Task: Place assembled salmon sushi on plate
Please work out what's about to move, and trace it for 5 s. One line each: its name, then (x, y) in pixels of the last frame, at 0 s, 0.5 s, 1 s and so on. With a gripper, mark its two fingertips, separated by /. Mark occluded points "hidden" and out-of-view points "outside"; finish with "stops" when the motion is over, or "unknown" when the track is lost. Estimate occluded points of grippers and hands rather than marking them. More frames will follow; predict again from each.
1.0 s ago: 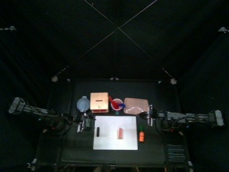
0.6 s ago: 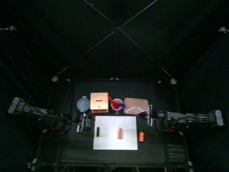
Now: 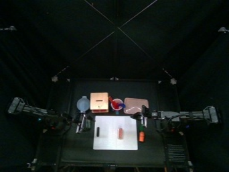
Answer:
salmon sushi: (120, 134) (120, 134) (120, 134) (120, 134) (120, 134) (120, 134) (121, 133) (132, 122) (139, 112) (137, 108) (137, 107)
left gripper: (96, 121)/(94, 130) (96, 121)/(94, 130) (96, 120)/(94, 129) (95, 120)/(94, 128) (95, 119)/(94, 127) (95, 119)/(94, 127) (95, 119)/(94, 127) (95, 118)/(94, 126) (95, 116)/(94, 124) stops
right gripper: (130, 116)/(130, 117) (123, 120)/(122, 128) (126, 130)/(126, 136) (122, 132)/(125, 136) (118, 134)/(123, 136) (118, 134)/(122, 135) (118, 133)/(123, 134) (130, 122)/(134, 123) (137, 113)/(141, 113) (135, 108)/(140, 109) (134, 108)/(139, 108)

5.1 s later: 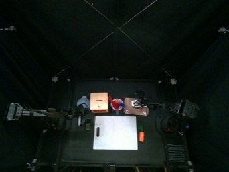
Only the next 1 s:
right gripper: (134, 107)/(139, 108) (133, 107)/(136, 112) (131, 104)/(128, 111)

